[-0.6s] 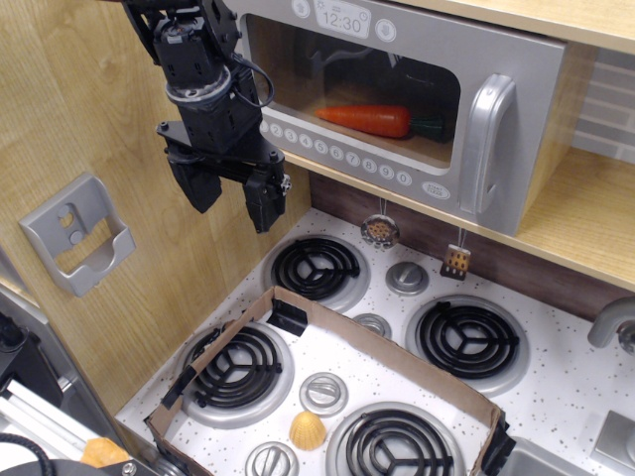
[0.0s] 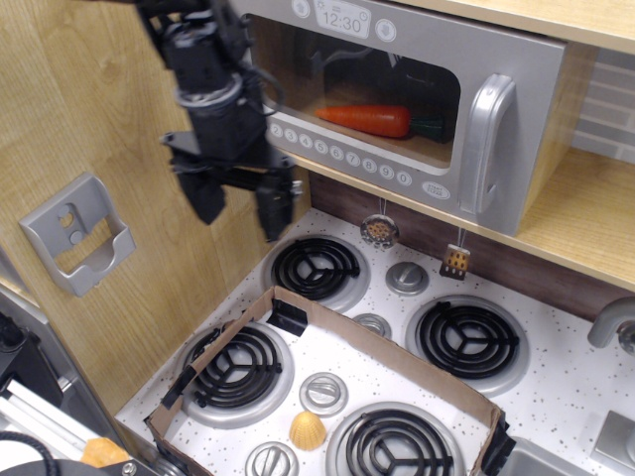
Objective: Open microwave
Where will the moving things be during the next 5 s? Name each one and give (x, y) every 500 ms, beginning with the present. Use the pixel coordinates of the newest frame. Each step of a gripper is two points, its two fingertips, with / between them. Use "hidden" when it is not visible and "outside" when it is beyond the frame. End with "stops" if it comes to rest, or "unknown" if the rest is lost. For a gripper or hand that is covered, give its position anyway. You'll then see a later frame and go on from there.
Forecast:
gray microwave door: (372, 94) (372, 94) (372, 94) (372, 94) (372, 94) (370, 97) (366, 102) (362, 107) (351, 115) (332, 129) (332, 129)
black robot gripper: (208, 222)/(272, 241) (298, 195)/(367, 214) (387, 168)/(462, 186) (401, 154)/(475, 174) (418, 143)/(488, 168) (435, 158)/(482, 175) (424, 168)/(472, 185) (388, 176)/(462, 201) (361, 204)/(444, 230) (353, 244)/(443, 275) (470, 287)/(558, 336)

